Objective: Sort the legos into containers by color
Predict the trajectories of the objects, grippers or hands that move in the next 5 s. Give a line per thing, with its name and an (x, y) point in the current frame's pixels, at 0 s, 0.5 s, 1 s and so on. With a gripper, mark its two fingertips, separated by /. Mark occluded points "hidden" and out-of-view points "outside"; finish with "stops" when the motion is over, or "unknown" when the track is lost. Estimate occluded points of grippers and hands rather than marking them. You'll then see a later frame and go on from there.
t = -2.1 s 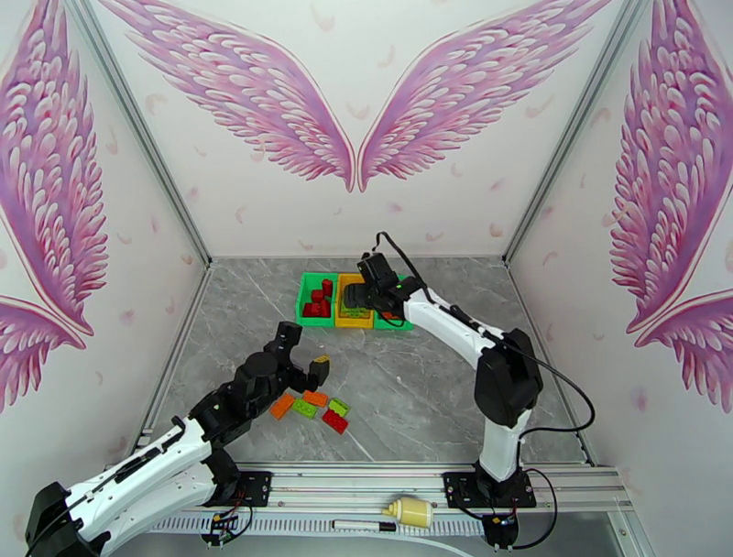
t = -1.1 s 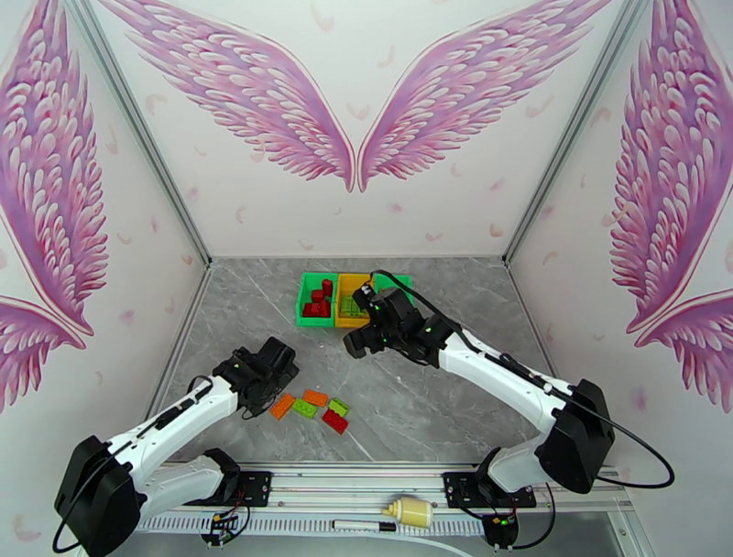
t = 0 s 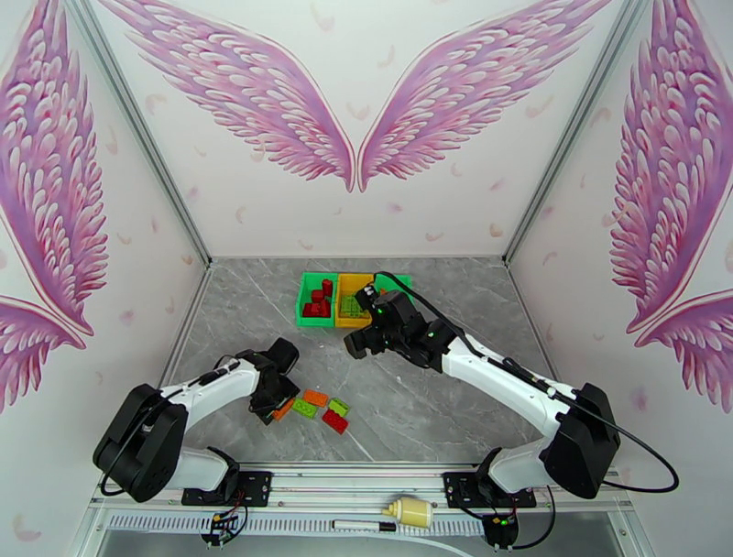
orange lego brick: (283, 407) (294, 387) (336, 337) (373, 295) (393, 290) (396, 299) stops
left gripper: (276, 400)/(289, 408) (287, 382)/(300, 390) (330, 329)/(341, 337) (368, 288)/(378, 295) (387, 283)/(397, 290) (381, 277)/(399, 289) (365, 276)/(389, 289) (321, 294)/(348, 305) (283, 313)/(312, 322) (266, 325)/(296, 330) (262, 329)/(294, 327)
right gripper: (353, 347)/(381, 335) (355, 346)/(386, 336) (387, 337)/(421, 336) (399, 336)/(434, 336) (402, 336)/(438, 337) (403, 337)/(438, 338) (395, 344)/(430, 342) (367, 373)/(396, 360) (340, 402)/(360, 385) (334, 411)/(348, 396) (339, 406)/(349, 395)

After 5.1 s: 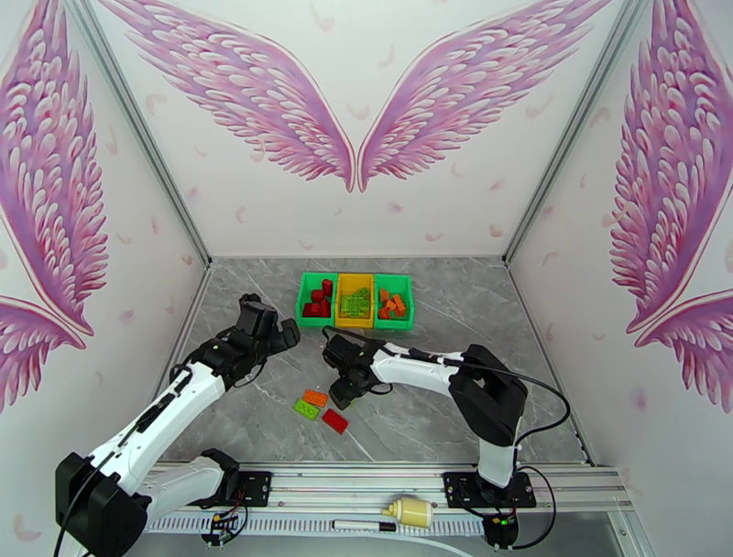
lime green lego brick: (345, 400) (349, 398) (353, 397) (352, 377) hidden (353, 297) stops
left gripper: (261, 330)/(293, 327) (264, 341)/(297, 351) (267, 353)/(301, 378) (274, 355)/(307, 380) (282, 352)/(315, 378) (284, 350)/(317, 376) (286, 350)/(319, 371) (288, 351)/(321, 365) (295, 362)/(326, 371) (305, 383)/(331, 392) (307, 392)/(331, 401)
right gripper: (340, 405)/(349, 394) (343, 401)/(354, 392) (346, 399)/(357, 391) (344, 378)/(359, 372) (346, 313)/(360, 309) (346, 299)/(361, 297) (350, 308)/(370, 304) (354, 321)/(381, 316) (359, 341)/(389, 333) (365, 363)/(396, 351) (370, 369)/(401, 356)

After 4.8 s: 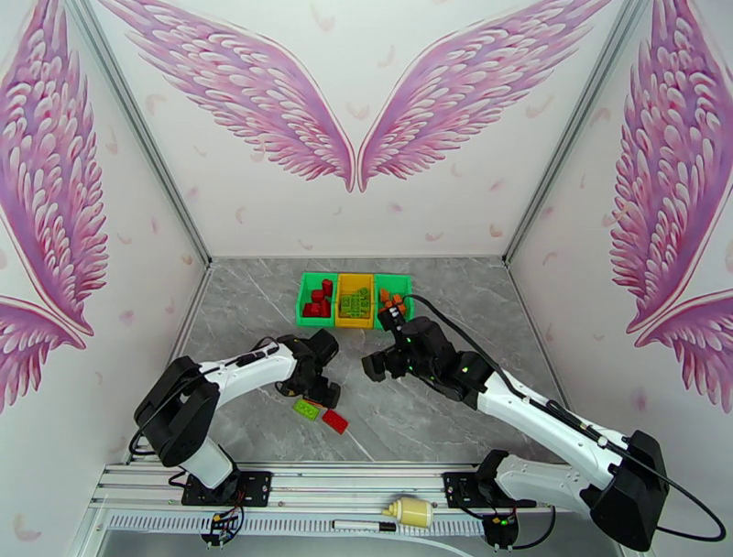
orange lego brick: (315, 398) hidden hidden hidden hidden hidden hidden (391, 307) stops
left gripper: (307, 392)/(332, 401) (308, 393)/(329, 401) (309, 394)/(326, 401) (315, 377)/(333, 384) (346, 321)/(364, 327) (355, 308)/(375, 315) (363, 295)/(386, 303) (354, 289)/(379, 297) (316, 293)/(346, 300) (286, 306)/(318, 310) (271, 310)/(304, 313)
right gripper: (370, 369)/(401, 356) (369, 369)/(400, 356) (369, 369)/(400, 356) (371, 366)/(403, 355) (389, 356)/(425, 352) (391, 356)/(426, 351) (392, 355)/(428, 351) (385, 363)/(419, 356) (366, 385)/(394, 368) (334, 426)/(354, 404) (327, 436)/(343, 414)

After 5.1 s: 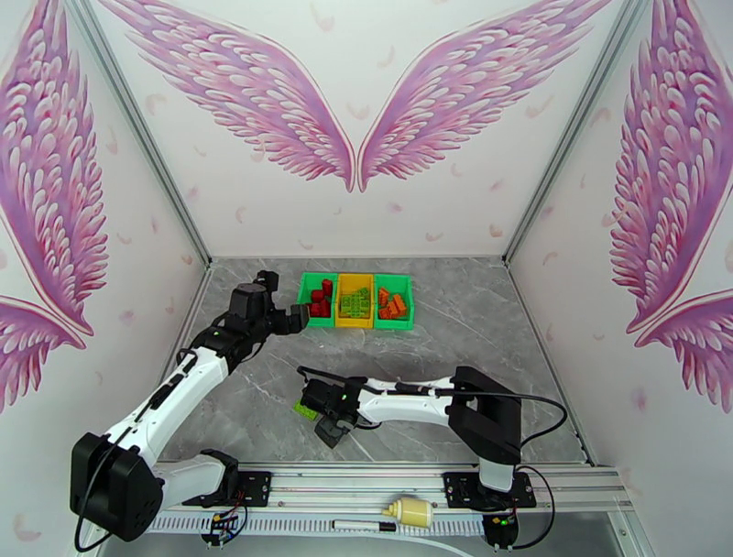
red lego brick: hidden hidden hidden (331, 298) (323, 295) (316, 293) stops
left gripper: (269, 311)/(302, 313) (264, 319)/(298, 325) (259, 327)/(293, 338) (254, 335)/(289, 351) (253, 335)/(287, 351) (248, 338)/(283, 350) (229, 346)/(264, 342) (221, 350)/(257, 338) (221, 350)/(257, 337) (234, 345)/(269, 340) (255, 338)/(290, 344)
right gripper: (328, 436)/(342, 414) (328, 394)/(342, 376) (328, 351)/(341, 339) (329, 309)/(340, 301) (319, 306)/(338, 299) (310, 318)/(334, 309) (305, 389)/(324, 370) (302, 423)/(317, 401) (302, 419)/(312, 404) (313, 391)/(323, 380) (332, 346)/(343, 339)

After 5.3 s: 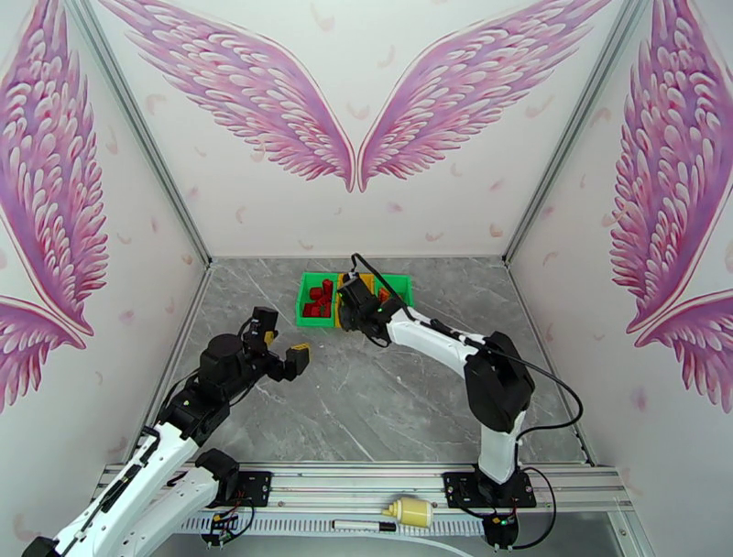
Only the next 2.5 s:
left gripper: (268, 334)/(302, 347) (270, 332)/(303, 345) (254, 330)/(289, 336) (230, 341)/(268, 343) (224, 332)/(263, 332) (225, 324)/(265, 324)
right gripper: (342, 320)/(355, 314) (344, 300)/(361, 296) (355, 309)/(381, 304) (417, 325)/(451, 323) (432, 326)/(476, 324) (431, 326)/(478, 326)

